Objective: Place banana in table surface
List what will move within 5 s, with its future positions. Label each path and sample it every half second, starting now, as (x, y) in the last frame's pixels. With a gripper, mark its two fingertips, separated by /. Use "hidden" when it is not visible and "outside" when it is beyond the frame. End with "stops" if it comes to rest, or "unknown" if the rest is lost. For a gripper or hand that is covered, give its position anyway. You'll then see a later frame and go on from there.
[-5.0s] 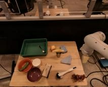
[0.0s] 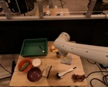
robot's right gripper: (67, 61)/(59, 52) (64, 60)/(58, 52) (62, 57)/(59, 54) (61, 56)/(60, 55) (62, 56)/(57, 49) (61, 56)/(56, 46) (59, 55)/(56, 46) (59, 55)/(56, 46) (58, 56)/(56, 47) (58, 54)/(57, 49) (58, 52)/(58, 51)

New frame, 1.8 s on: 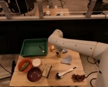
yellow banana: (58, 51) (58, 51) (58, 51) (58, 51) (58, 51) (58, 51) (59, 51) (59, 51) (58, 50) (57, 49) (57, 50)
robot's right gripper: (61, 56)/(58, 51) (61, 56)/(57, 47) (59, 55)/(56, 46) (59, 55)/(56, 46) (58, 55)/(56, 46) (58, 55)/(56, 48) (58, 52)/(58, 51) (58, 51)/(58, 50) (57, 49)/(57, 48) (57, 48)/(56, 47) (59, 51)/(59, 50)

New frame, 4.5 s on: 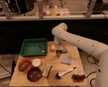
yellow banana: (57, 49) (57, 50) (57, 51) (58, 53) (58, 54) (58, 55) (57, 53) (56, 51) (54, 53) (52, 56) (51, 58)
robot's right gripper: (57, 48)/(56, 47) (59, 51)/(59, 50) (59, 52)/(59, 52) (59, 53)/(58, 52) (58, 54)/(58, 54) (58, 55)/(58, 54) (57, 53)/(57, 53) (55, 50)/(55, 49) (53, 52)/(53, 52) (51, 55)/(51, 55) (50, 57)/(49, 57)

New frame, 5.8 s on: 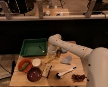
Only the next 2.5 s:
robot's right gripper: (49, 59)/(48, 58) (50, 59)/(49, 59) (52, 60)/(48, 58) (54, 62)/(46, 56) (54, 62)/(46, 55) (53, 60)/(45, 54)

